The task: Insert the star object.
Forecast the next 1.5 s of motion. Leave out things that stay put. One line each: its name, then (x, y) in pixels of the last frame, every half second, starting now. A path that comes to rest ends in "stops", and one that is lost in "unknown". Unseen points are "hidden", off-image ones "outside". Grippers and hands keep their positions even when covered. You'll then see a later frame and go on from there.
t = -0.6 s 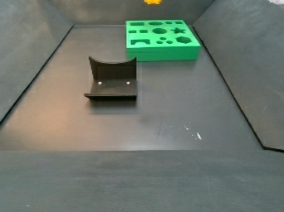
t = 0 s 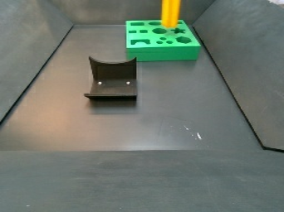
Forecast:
yellow star peg: (170, 13) (178, 16) (182, 15) (181, 15)

